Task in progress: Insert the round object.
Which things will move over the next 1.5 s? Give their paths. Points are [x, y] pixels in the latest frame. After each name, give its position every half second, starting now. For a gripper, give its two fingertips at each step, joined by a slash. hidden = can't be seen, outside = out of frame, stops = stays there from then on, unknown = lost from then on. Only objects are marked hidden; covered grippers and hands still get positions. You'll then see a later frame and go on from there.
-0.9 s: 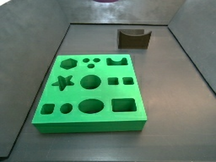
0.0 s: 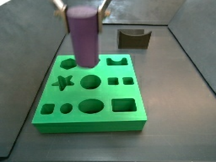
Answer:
purple cylinder: [84, 37] [84, 55] [85, 62] [87, 70]
robot gripper: [68, 33]/[100, 32] [69, 52]/[97, 52] [72, 60]/[98, 60] [75, 67]/[99, 68]

